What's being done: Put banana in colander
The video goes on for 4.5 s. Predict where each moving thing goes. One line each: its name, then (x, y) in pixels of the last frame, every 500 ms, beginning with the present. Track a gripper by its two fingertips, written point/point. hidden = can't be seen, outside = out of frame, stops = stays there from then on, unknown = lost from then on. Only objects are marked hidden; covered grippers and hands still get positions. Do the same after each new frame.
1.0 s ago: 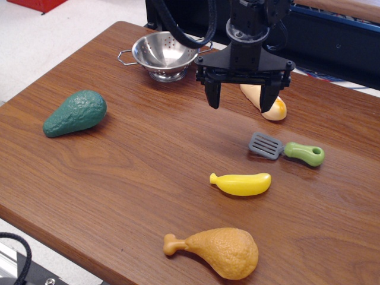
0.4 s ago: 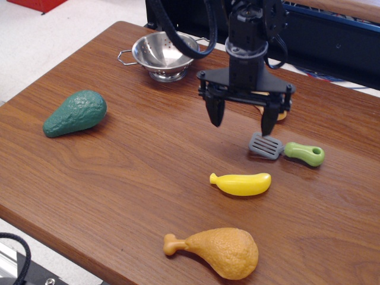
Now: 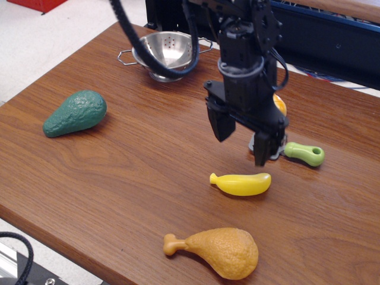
yellow toy banana: (241, 184) (241, 185) (241, 186) (241, 177) (236, 129) (191, 60) (164, 39) (169, 42) (168, 58) (168, 58)
black robot gripper: (221, 141)/(259, 165) (227, 156)/(257, 179) (232, 171)/(254, 193) (234, 174)/(252, 193) (228, 126)/(251, 140) (182, 62)/(208, 66) (155, 43)/(179, 44) (159, 44)/(185, 44) (154, 46)/(196, 46) (168, 36)/(211, 39)

